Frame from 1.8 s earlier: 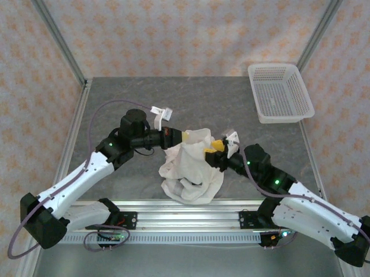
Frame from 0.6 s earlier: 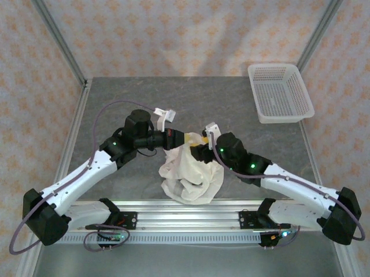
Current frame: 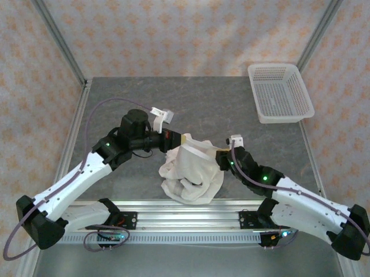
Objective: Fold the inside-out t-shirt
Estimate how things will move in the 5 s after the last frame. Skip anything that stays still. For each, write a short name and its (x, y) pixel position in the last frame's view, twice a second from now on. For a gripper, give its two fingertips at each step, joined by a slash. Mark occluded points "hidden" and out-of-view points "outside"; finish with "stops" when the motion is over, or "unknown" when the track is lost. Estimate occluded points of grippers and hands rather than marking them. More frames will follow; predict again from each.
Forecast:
white t-shirt: (191, 171) (192, 171) (192, 171) (192, 171) (192, 171) (192, 171) (185, 163) (175, 151) stops
robot's left gripper: (185, 137)/(185, 137) (219, 163)/(221, 165) (183, 131)/(198, 136) (168, 142)/(183, 145) (170, 143)/(185, 146) (171, 146)/(185, 144) (176, 143)/(176, 143) (142, 128)/(142, 127) (129, 131)/(135, 126) (132, 136)/(139, 131) (133, 136)/(140, 132)
robot's right gripper: (219, 151)/(223, 150) (240, 136)/(254, 138) (229, 154)/(241, 154) (215, 179)/(223, 181) (214, 182)/(221, 185) (216, 180)/(216, 180) (220, 169)/(220, 169) (213, 171)/(213, 171) (217, 171)/(223, 171) (211, 175)/(221, 173) (207, 173)/(209, 172)

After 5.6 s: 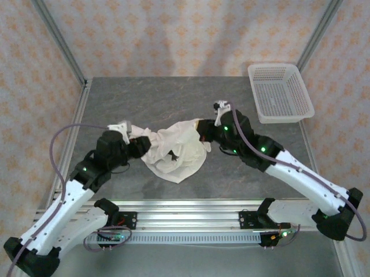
white t-shirt: (173, 148) (175, 140) (187, 133) (205, 128) (215, 136) (213, 154) stops
robot's left gripper: (142, 141)/(149, 139) (182, 166)/(196, 170) (197, 162)/(200, 163) (163, 117)/(163, 117) (146, 115)/(146, 115) (140, 133)/(146, 132) (146, 140)/(150, 137) (151, 144)/(155, 141) (148, 145)/(153, 141) (151, 146)/(155, 142) (152, 142)/(156, 139)
robot's right gripper: (199, 123)/(199, 123) (196, 97)/(196, 97) (217, 82)/(217, 82) (270, 59)/(270, 59) (306, 64)/(306, 64) (242, 109)/(242, 109) (244, 102)/(244, 102) stops

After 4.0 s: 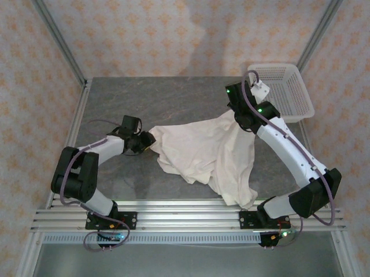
white t-shirt: (213, 154) (213, 154) (213, 154) (213, 154) (213, 154) (213, 154) (213, 154) (213, 154) (210, 142) (203, 92) (214, 90)
robot's left gripper: (149, 145)/(153, 141) (151, 146)/(156, 142) (152, 142)/(156, 139) (150, 140)/(153, 137) (147, 142)/(153, 138) (152, 139)/(157, 135) (152, 147)/(157, 143) (156, 141)/(158, 139) (153, 131)/(153, 131) (89, 38)/(89, 38) (51, 31)/(51, 31)
robot's right gripper: (245, 101)/(245, 101) (246, 101)/(246, 101) (246, 101)/(246, 101) (246, 102)/(246, 102) (245, 102)/(245, 102) (245, 102)/(245, 102) (245, 102)/(245, 102) (245, 103)/(245, 103) (248, 98)/(248, 98) (332, 43)/(332, 43) outside

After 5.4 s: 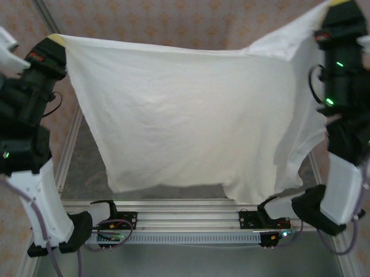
white t-shirt: (203, 113) (181, 128) (184, 130) (187, 132) (190, 134) (187, 133) (187, 133) (187, 133) (186, 130) (185, 127) (188, 123)
robot's left gripper: (56, 36)/(56, 36) (101, 70)/(109, 61) (117, 78)/(126, 70) (152, 138)/(152, 138) (141, 124)/(141, 124) (125, 118)/(133, 112) (116, 144)/(126, 137) (113, 147)/(123, 140) (113, 157)/(118, 152) (125, 165)/(130, 162) (116, 156)/(116, 156)
robot's right gripper: outside (224, 33)/(235, 41) (237, 64)/(252, 73) (246, 147)/(246, 147) (230, 155)/(230, 155) (238, 143)/(241, 147) (233, 184)/(240, 189) (224, 198)/(229, 201) (232, 163)/(232, 163) (238, 150)/(238, 150) (258, 141)/(258, 141)

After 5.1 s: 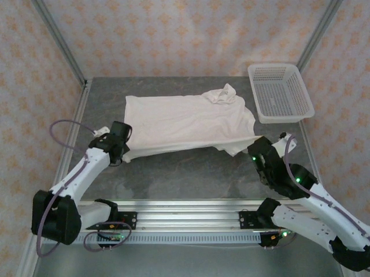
white t-shirt: (188, 122) (186, 128) (186, 128) (186, 128) (186, 128) (186, 128) (186, 128) (186, 128) (182, 100) (223, 118) (176, 123)
robot's left gripper: (113, 151)/(113, 151) (121, 139)/(124, 137) (129, 138)/(135, 136) (130, 151)/(136, 151) (126, 149)/(130, 149) (131, 148)/(139, 148) (130, 151)/(134, 151) (130, 151)/(130, 151) (74, 82)/(74, 82) (54, 76)/(54, 76) (66, 39)/(66, 39)
robot's right gripper: (262, 138)/(262, 138) (252, 136)/(252, 136) (247, 133)/(247, 133) (245, 133)/(245, 133) (245, 133)/(245, 133) (245, 133)/(245, 133) (245, 133)/(245, 133) (246, 133)/(246, 133) (298, 82)/(298, 82) (352, 46)/(352, 46) outside

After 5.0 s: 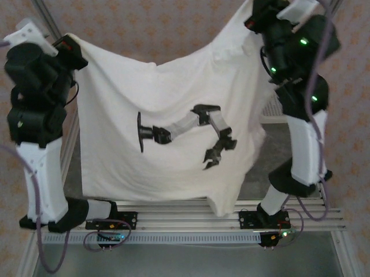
white t-shirt: (176, 123) (176, 62) (192, 85) (185, 109) (185, 119) (181, 125) (180, 127) (179, 127) (175, 127) (169, 126) (169, 126)
robot's left gripper: (67, 38)/(67, 38) (61, 16)/(61, 16) (119, 111)/(119, 111) (126, 134)/(126, 134) (107, 149)/(107, 148) (106, 141)/(114, 135) (121, 145)/(129, 140) (120, 151)/(127, 146) (110, 143)/(115, 138) (105, 141)/(112, 134) (147, 141)/(159, 138)
robot's right gripper: outside outside (226, 85)/(226, 85) (229, 126)/(229, 126) (235, 164)/(236, 165) (247, 132)/(254, 139) (238, 141)/(238, 141) (219, 139)/(225, 141) (235, 125)/(242, 129) (226, 127)/(226, 127) (225, 124)/(232, 128)

